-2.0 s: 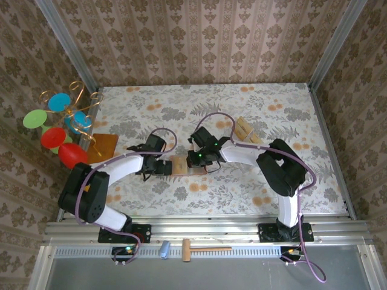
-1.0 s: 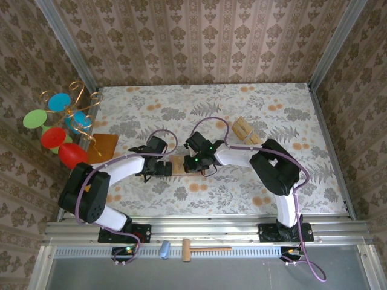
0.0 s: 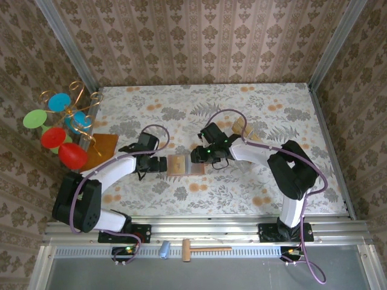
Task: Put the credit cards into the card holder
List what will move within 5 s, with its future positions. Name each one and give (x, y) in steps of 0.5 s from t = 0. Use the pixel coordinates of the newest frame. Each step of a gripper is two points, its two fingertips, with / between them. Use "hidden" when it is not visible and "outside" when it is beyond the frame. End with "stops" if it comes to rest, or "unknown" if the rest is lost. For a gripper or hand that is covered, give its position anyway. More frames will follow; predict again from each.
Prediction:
brown leather card holder: (186, 165) (186, 165) (186, 165) (186, 165) (186, 165) (186, 165) (186, 164) (192, 164) (194, 164) stops
robot's left gripper: (140, 167)/(161, 166) (141, 166)/(162, 165) (151, 157)/(171, 155) (161, 153)/(178, 150) (165, 153)/(182, 149) (168, 154)/(184, 150) (172, 155)/(188, 151) (183, 152)/(197, 148) (187, 152)/(201, 147) (193, 155)/(208, 151) (199, 161)/(216, 158)
robot's right gripper: (193, 159)/(201, 159) (194, 161)/(202, 161) (199, 161)/(200, 161) (198, 166)/(198, 166) (200, 169)/(200, 169) (200, 169)/(200, 169) (199, 169)/(200, 169) (199, 168)/(199, 168) (204, 164)/(204, 164) (221, 156)/(222, 156) (227, 160)/(232, 161)

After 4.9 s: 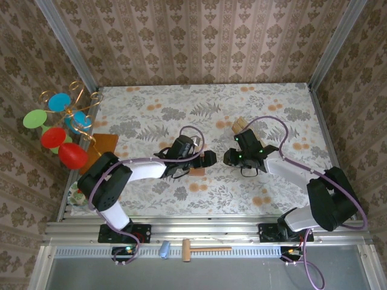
robot's left gripper: (199, 161)/(215, 159) (199, 160)/(216, 157) (192, 145)/(208, 141) (171, 143)/(187, 136) (165, 146)/(182, 141) (171, 149)/(189, 150) (173, 150)/(191, 153) stops
robot's right gripper: (226, 159)/(231, 160) (226, 159)/(231, 160) (208, 164)/(211, 164) (190, 164)/(190, 164) (201, 170)/(202, 170) (200, 169)/(200, 169) (199, 169)/(200, 169) (199, 168)/(200, 168) (202, 155)/(222, 153) (212, 149)/(234, 144) (211, 155)/(229, 151)

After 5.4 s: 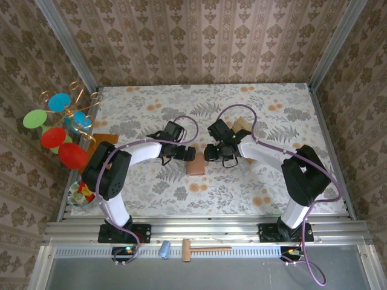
brown leather card holder: (195, 164) (195, 164) (195, 164) (195, 164) (196, 164) (196, 164) (196, 164) (196, 164) (198, 163) (201, 162) (203, 161)
robot's left gripper: (172, 152)/(191, 155) (172, 152)/(191, 155) (172, 152)/(191, 155) (172, 152)/(191, 155) (172, 152)/(191, 155) (172, 152)/(191, 155) (172, 152)/(191, 155) (172, 152)/(191, 155) (172, 152)/(191, 155) (171, 152)/(190, 154) (164, 140)/(183, 139)
robot's right gripper: (208, 157)/(215, 157) (209, 159)/(213, 159) (210, 159)/(210, 159) (206, 158)/(206, 158) (200, 159)/(201, 159) (198, 161)/(198, 161) (197, 161)/(197, 161) (198, 161)/(198, 161) (198, 161)/(199, 161) (196, 158)/(201, 160) (194, 149)/(210, 154)

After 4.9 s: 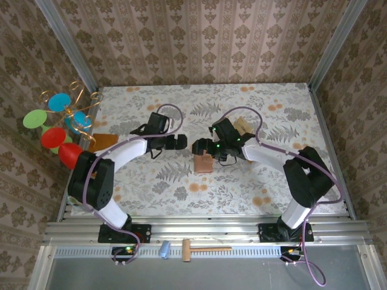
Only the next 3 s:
robot's left gripper: (165, 143)/(184, 143) (158, 130)/(176, 130) (126, 120)/(150, 119) (101, 136)/(124, 132) (115, 137)/(136, 136) stops
robot's right gripper: (194, 151)/(210, 155) (203, 135)/(222, 137) (281, 108)/(302, 121) (285, 131)/(306, 141) (268, 134)/(289, 138) (264, 135)/(285, 137) (262, 135)/(283, 137)

